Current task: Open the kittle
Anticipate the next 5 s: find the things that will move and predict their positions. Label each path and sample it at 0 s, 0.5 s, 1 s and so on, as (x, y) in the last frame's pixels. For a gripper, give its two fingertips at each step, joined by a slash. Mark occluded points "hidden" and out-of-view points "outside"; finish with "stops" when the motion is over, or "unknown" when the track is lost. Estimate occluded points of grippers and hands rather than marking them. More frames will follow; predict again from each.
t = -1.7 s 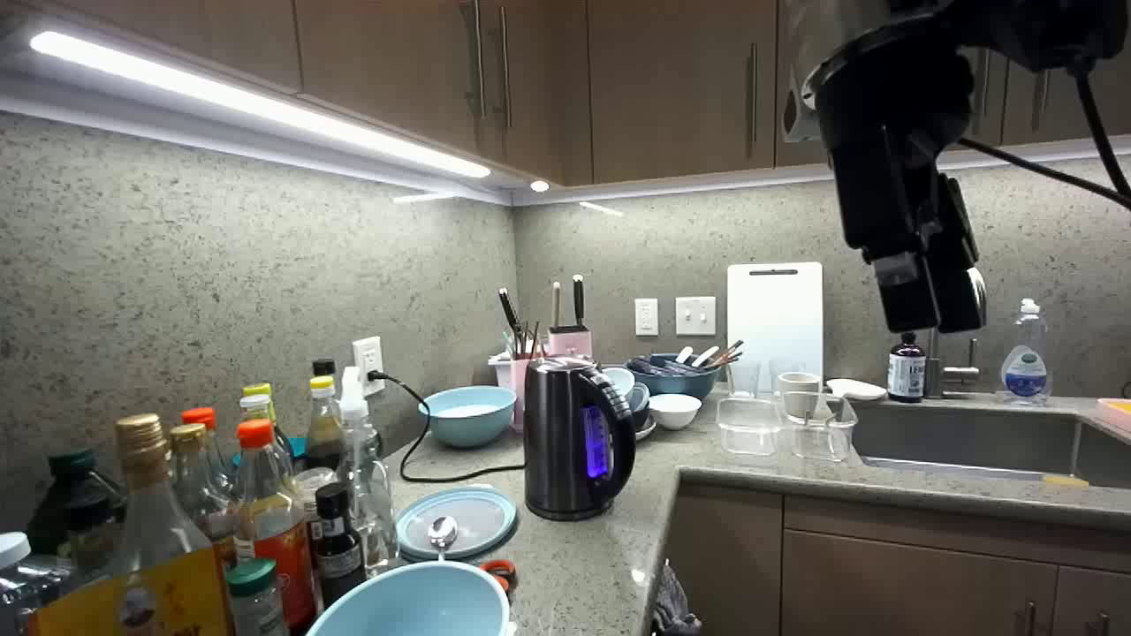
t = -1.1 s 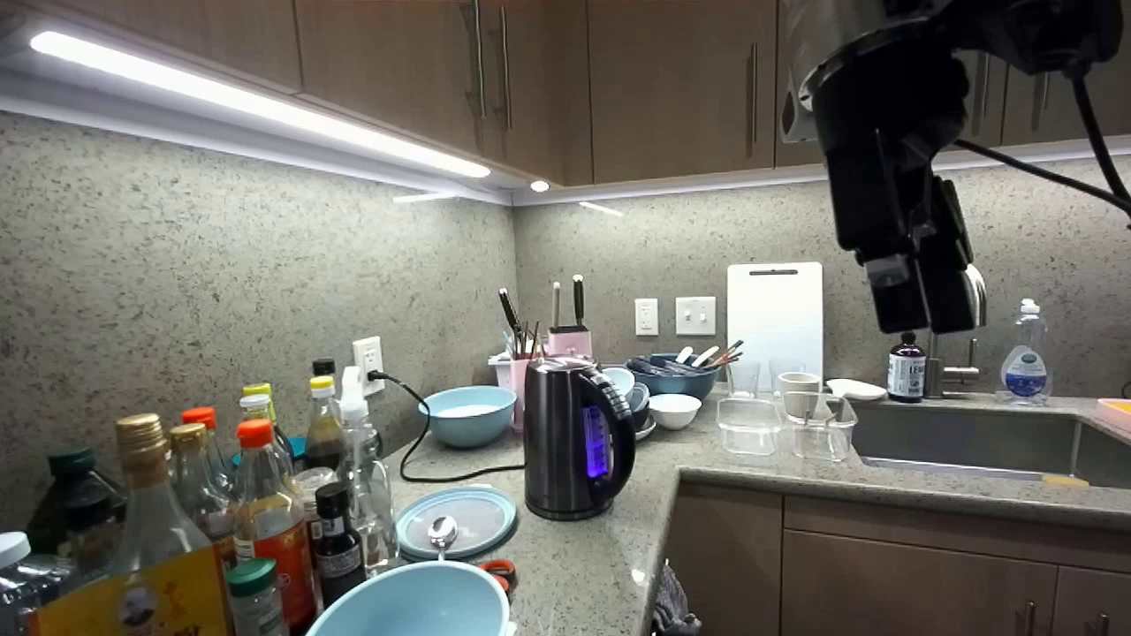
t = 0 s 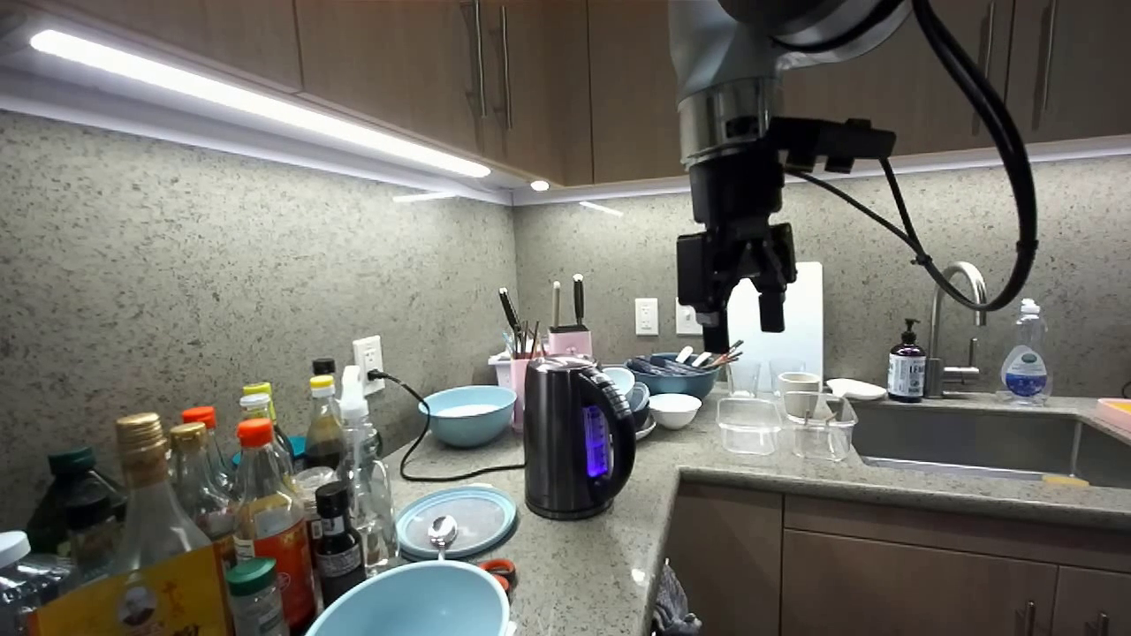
gripper: (772, 332)/(720, 352) (736, 349)/(681, 372) (715, 355)/(664, 381) (676, 357)/(625, 376) (654, 347)/(607, 365) (661, 357)/(615, 376) (648, 351)/(603, 368) (648, 356)/(602, 375) (654, 358)/(608, 379) stops

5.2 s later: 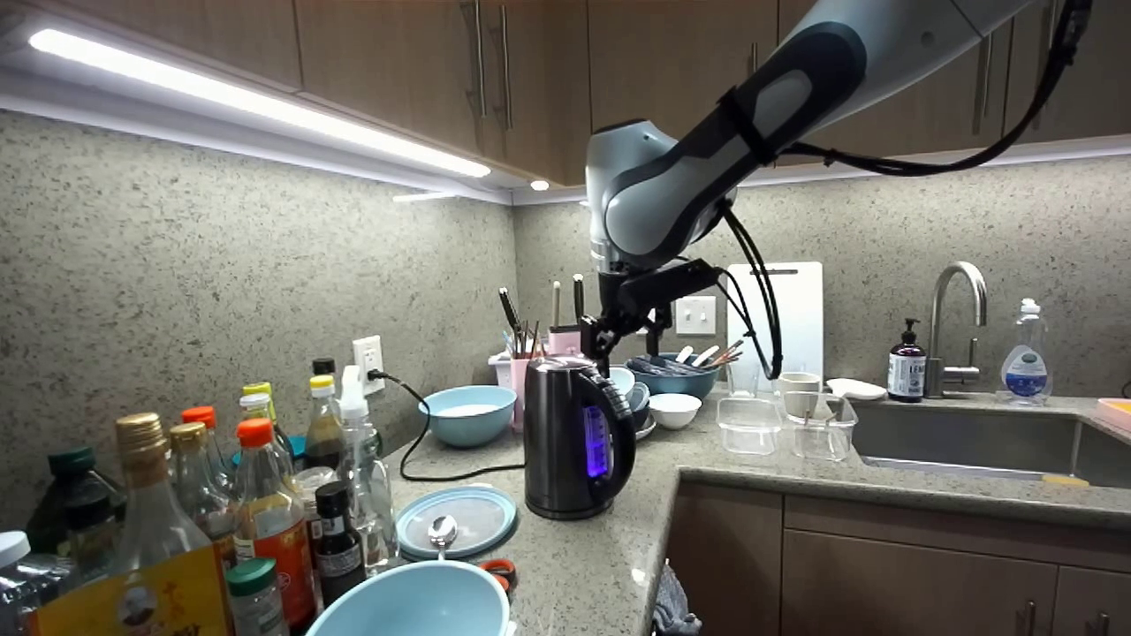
gripper: (651, 355)/(606, 375) (648, 356)/(604, 375) (648, 358)/(604, 377) (647, 369)/(603, 389) (647, 372)/(603, 391) (648, 376)/(602, 393) (649, 381)/(601, 394) (647, 388)/(599, 395) stops

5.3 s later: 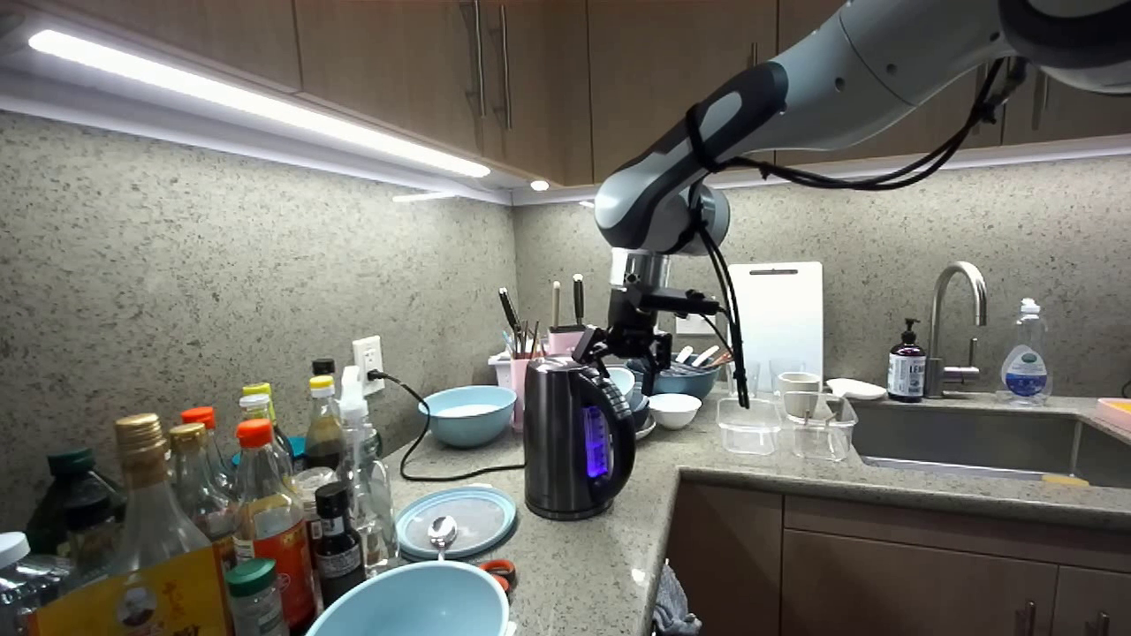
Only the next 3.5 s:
kettle lid: (560, 362) (565, 354) (574, 337) stops
gripper: (646, 396)/(599, 397) (646, 396)/(599, 397) (648, 399)/(600, 398) (651, 401)/(603, 399) (643, 376)/(596, 375) (629, 309)/(579, 308) (633, 262)/(577, 255) (634, 266)/(579, 259)

